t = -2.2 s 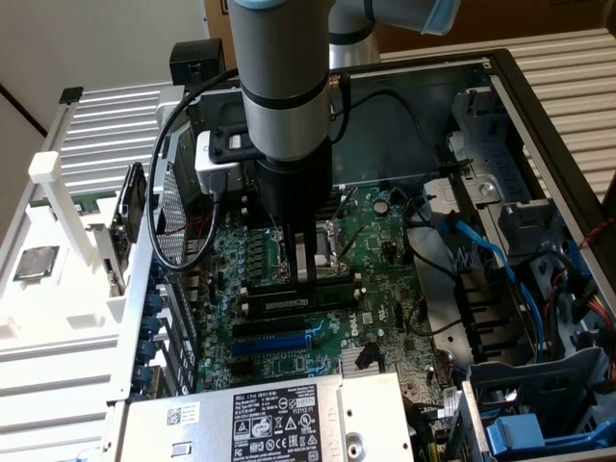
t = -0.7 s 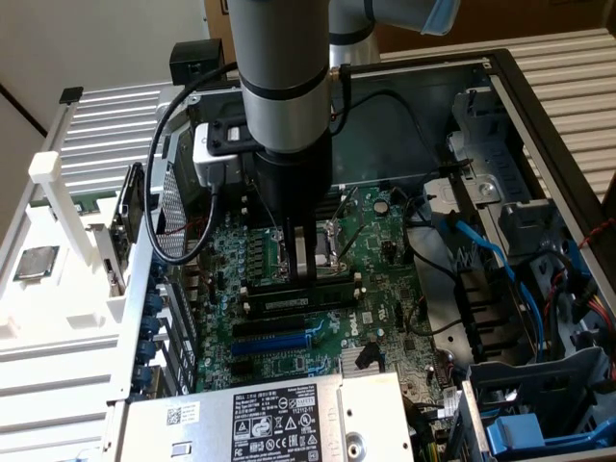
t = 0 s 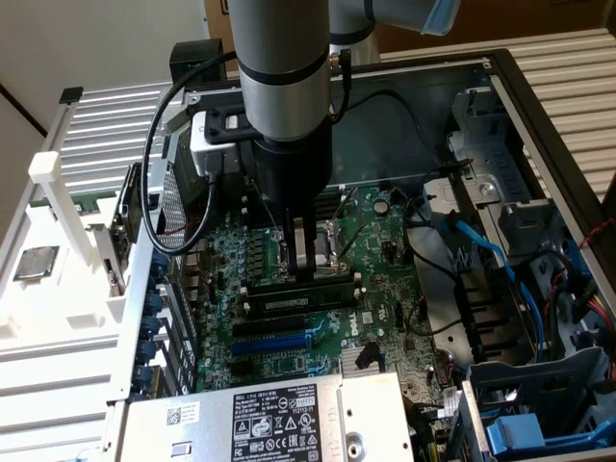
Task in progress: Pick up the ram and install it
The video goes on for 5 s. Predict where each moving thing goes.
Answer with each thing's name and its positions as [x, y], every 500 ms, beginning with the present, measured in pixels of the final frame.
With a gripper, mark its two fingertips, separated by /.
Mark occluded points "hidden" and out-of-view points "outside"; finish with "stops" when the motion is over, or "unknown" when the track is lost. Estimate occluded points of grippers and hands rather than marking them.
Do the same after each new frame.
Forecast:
black robot gripper: [304, 284]/[304, 279] [304, 284]/[304, 279] [304, 284]/[304, 279] [305, 284]/[305, 280] [305, 285]/[306, 280] [305, 285]/[306, 280] [306, 286]/[308, 281] [307, 286]/[309, 282] [308, 287]/[311, 283] stops

